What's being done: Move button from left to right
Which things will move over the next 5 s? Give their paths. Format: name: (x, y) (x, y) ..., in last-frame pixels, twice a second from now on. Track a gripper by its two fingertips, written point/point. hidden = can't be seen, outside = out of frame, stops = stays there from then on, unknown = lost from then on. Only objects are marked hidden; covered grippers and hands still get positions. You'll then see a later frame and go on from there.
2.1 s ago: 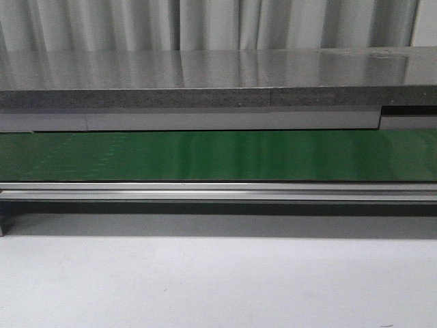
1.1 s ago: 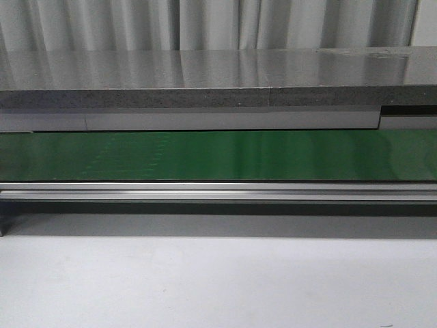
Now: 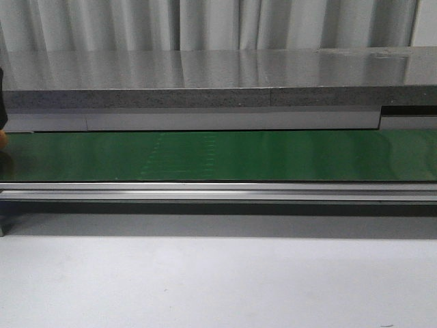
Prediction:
yellow push button switch: (2, 141) (12, 146) (27, 149) (48, 150) (71, 150) (98, 150) (128, 150) (157, 150) (184, 150) (209, 150) (235, 150)
robot's right gripper: outside outside outside outside outside outside outside outside outside outside (346, 75)/(404, 85)

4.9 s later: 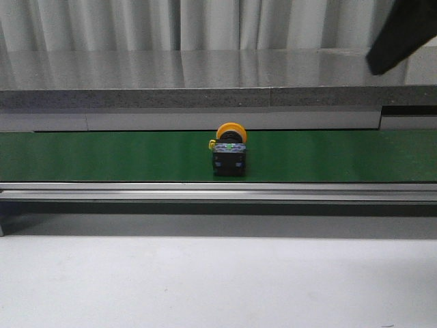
yellow push button switch: (229, 150) (260, 150) (292, 150) (320, 139) hidden hidden hidden hidden hidden hidden hidden
robot's right gripper: (380, 63)/outside (261, 114)/(311, 120) (265, 155)/(307, 151) (293, 144)/(325, 142) outside outside outside outside outside outside outside

